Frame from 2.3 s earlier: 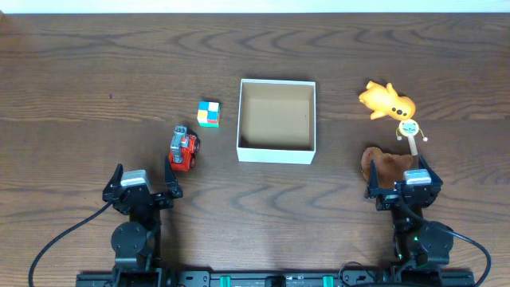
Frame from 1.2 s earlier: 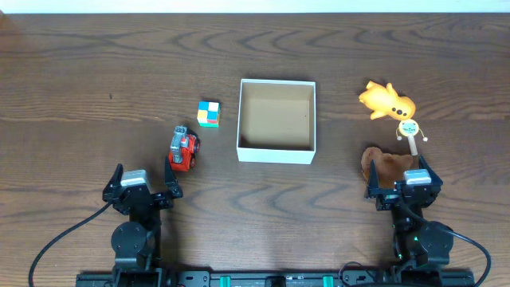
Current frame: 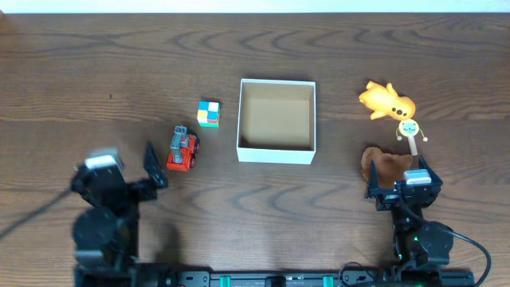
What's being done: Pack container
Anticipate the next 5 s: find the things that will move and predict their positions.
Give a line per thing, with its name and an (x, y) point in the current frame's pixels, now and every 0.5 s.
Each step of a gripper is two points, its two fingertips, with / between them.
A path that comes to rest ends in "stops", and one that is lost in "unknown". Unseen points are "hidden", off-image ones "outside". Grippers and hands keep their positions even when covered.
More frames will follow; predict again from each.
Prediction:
robot's left gripper: (98, 151)/(148, 141) (119, 91)/(165, 92) (147, 100)/(187, 105) (151, 112)/(190, 116) (157, 122)/(194, 126) (161, 135)/(196, 139) (163, 141)/(198, 145) (163, 139)/(198, 143) (165, 142)/(199, 146) (166, 144)/(200, 148) (166, 134)/(194, 137)

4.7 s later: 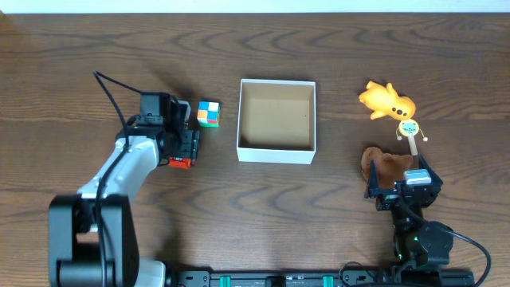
red toy truck: (183, 148) (183, 148) (183, 148) (183, 148) (183, 148) (184, 147) (182, 139) (187, 108) (212, 81) (248, 91) (261, 105)
robot's left gripper: (169, 141)/(195, 144) (164, 139)/(195, 142) (163, 145)/(198, 148) (168, 146)/(194, 149) (170, 150)/(194, 152) (172, 150)/(192, 152) (170, 142)/(189, 144) (169, 105)/(190, 105) (202, 75)/(224, 75) (242, 84)/(262, 85) (246, 110)/(265, 111)

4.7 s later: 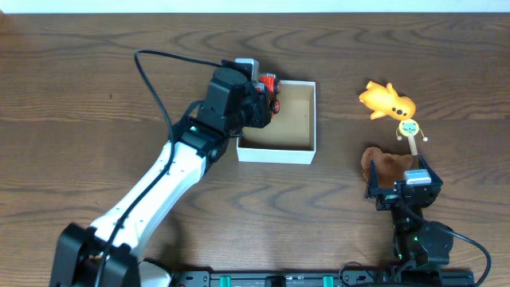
red toy truck: (265, 96) (258, 113) (253, 124) (250, 129) (249, 124) (253, 128) (251, 130) stops
white cardboard box: (277, 121) (277, 121) (273, 123) (269, 124) (269, 124) (269, 124) (266, 125) (263, 126) stops
robot's left gripper: (252, 96)/(271, 97) (245, 115)/(264, 116) (240, 125)/(259, 128) (237, 127)/(256, 130) (236, 121)/(255, 125) (240, 124)/(259, 129) (236, 129)/(255, 134) (236, 130)/(256, 134) (236, 124)/(260, 129) (239, 116)/(260, 121) (233, 119)/(249, 122)

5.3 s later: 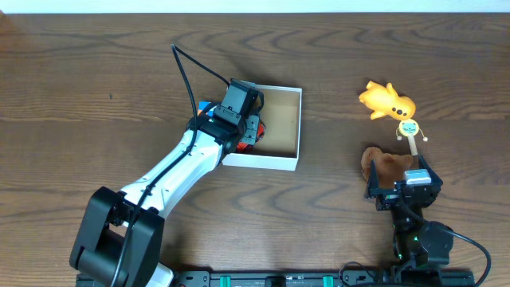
robot's left gripper: (233, 120)/(248, 123) (230, 126)/(245, 129) (233, 128)/(241, 129) (230, 133)/(238, 135) (228, 127)/(237, 129) (213, 114)/(235, 117) (161, 93)/(189, 89) (164, 97)/(191, 93) (184, 105)/(211, 102) (198, 105)/(225, 106) (190, 104)/(226, 105)

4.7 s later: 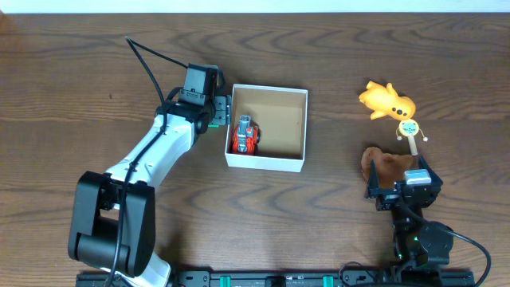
robot's left gripper: (197, 105)/(224, 106) (190, 100)/(226, 101) (177, 96)/(213, 95) (179, 104)/(214, 103) (186, 111)/(219, 114) (189, 107)/(220, 109) (191, 109)/(218, 111) (194, 109)/(216, 111) (193, 101)/(214, 103) (188, 93)/(215, 95) (190, 107)/(216, 109)

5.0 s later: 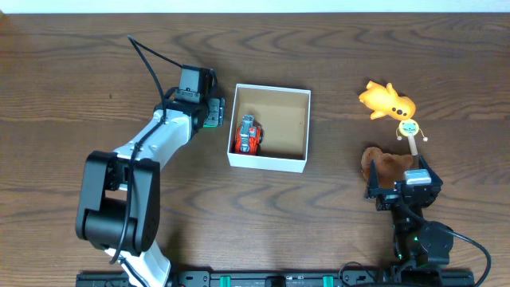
robot's left gripper: (190, 107)/(216, 109) (192, 108)/(217, 111) (196, 110)/(214, 112) (196, 108)/(214, 110) (190, 84)/(210, 85) (190, 66)/(210, 68) (222, 73)/(242, 77) (225, 79)/(245, 82) (231, 82)/(250, 85) (237, 88)/(254, 91) (239, 92)/(256, 95)

